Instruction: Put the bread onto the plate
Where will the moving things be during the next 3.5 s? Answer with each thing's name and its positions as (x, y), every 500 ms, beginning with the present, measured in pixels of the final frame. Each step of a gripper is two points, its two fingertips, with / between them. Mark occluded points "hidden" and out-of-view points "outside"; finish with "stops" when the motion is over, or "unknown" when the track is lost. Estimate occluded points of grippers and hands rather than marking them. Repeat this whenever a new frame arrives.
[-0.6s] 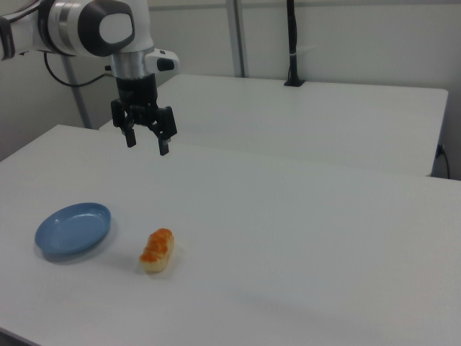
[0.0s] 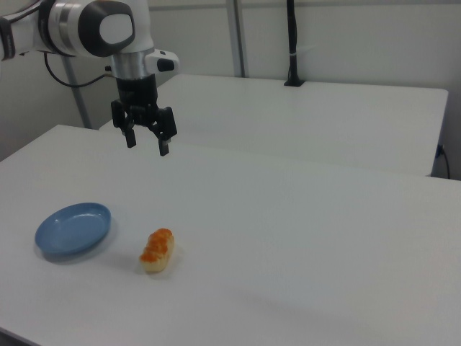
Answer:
golden bread roll: (157, 250) (157, 250) (157, 250) (151, 245) (129, 223) (107, 202) (91, 210) (77, 222)
gripper: (165, 154)/(135, 147) (156, 163)/(126, 157) (173, 212)/(144, 209) (169, 246)/(143, 244) (161, 242)/(154, 241) (119, 196)/(110, 195) (77, 208)/(67, 206) (90, 217)/(67, 213)

